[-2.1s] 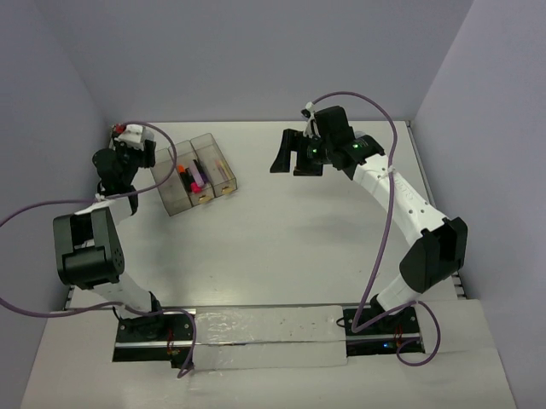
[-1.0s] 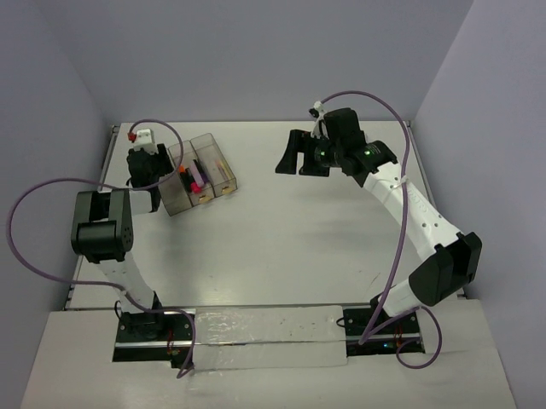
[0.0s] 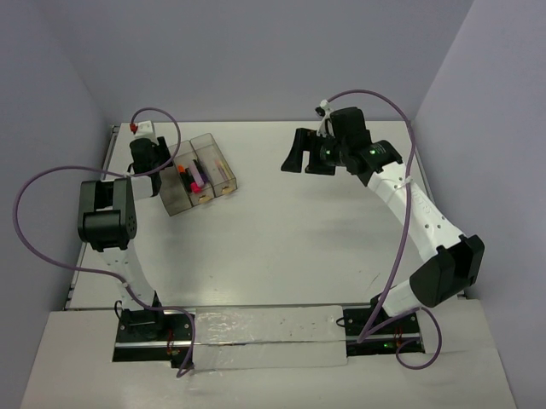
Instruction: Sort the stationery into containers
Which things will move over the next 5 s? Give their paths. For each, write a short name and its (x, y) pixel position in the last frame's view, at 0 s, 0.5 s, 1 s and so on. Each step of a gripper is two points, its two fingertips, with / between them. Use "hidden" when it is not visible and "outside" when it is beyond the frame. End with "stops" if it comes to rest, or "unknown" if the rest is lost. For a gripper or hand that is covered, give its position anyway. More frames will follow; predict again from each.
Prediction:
robot's right gripper: (283, 167)/(305, 170) (286, 166)/(309, 169) (288, 165)/(311, 168) (290, 166)/(313, 168) (293, 167)/(315, 169) (295, 167)/(318, 170) stops

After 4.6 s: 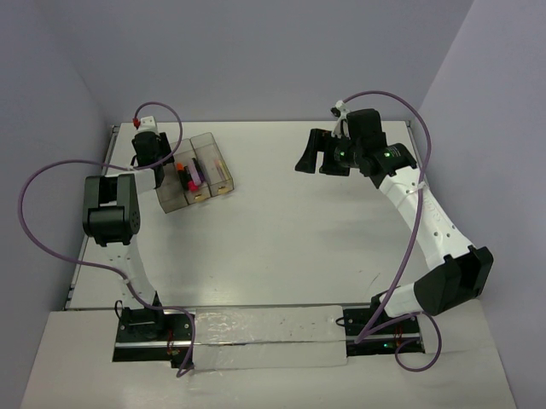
small bluish round jar: hidden hidden hidden hidden hidden hidden (359, 141) (359, 141) (359, 141) (356, 140) (344, 135)
robot's left gripper: (152, 155)/(167, 151) (152, 156)/(166, 152) (151, 158)/(166, 155) (148, 157)/(166, 152) (153, 150)/(164, 148) (159, 151)/(166, 150) (158, 140)/(167, 139) (158, 149)/(168, 148) stops
robot's right gripper: (297, 167)/(319, 169) (298, 167)/(321, 169) (301, 171)/(324, 173) (303, 170)/(326, 172) (303, 170)/(326, 171) (306, 168)/(330, 169) (333, 116)/(357, 122) (359, 124)/(382, 132) (347, 142)/(370, 147) (350, 140)/(366, 142) (312, 119)/(330, 119)

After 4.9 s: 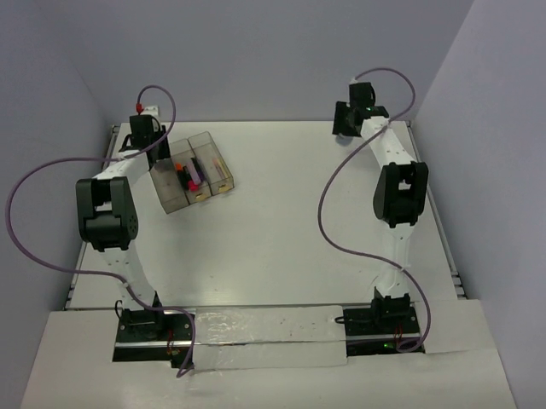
small bluish round jar: (344, 135) hidden (210, 181) (207, 235) (208, 242) (208, 245) (208, 245) (208, 245) hidden hidden hidden
robot's left gripper: (157, 152)/(167, 151) (137, 142)/(149, 141) (127, 157)/(140, 159) (129, 156)/(142, 157) (130, 158)/(143, 159) (150, 164)/(167, 171) (208, 207)/(220, 229) (201, 232)/(210, 255) (202, 236)/(208, 249) (170, 171)/(185, 181) (145, 172)/(162, 175)
robot's right gripper: (334, 133)/(352, 134) (202, 118)/(220, 112) (185, 168)/(202, 162) (195, 244)/(213, 237) (194, 245)/(218, 237) (206, 231)/(233, 219) (283, 186)/(311, 187) (283, 190)/(311, 190) (284, 191)/(312, 191) (285, 192)/(313, 192) (289, 197)/(317, 196)

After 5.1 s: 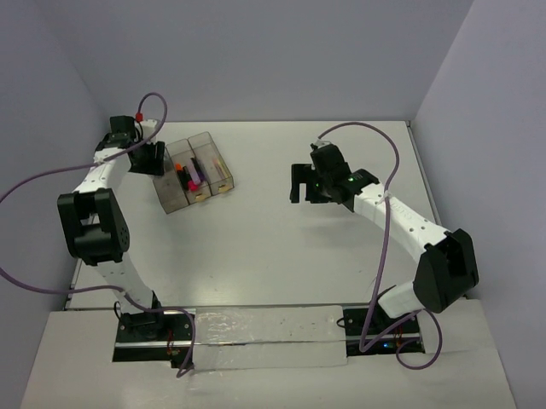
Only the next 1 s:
robot's left gripper: (147, 171)/(163, 173) (160, 182)/(176, 183) (159, 180)/(176, 182)

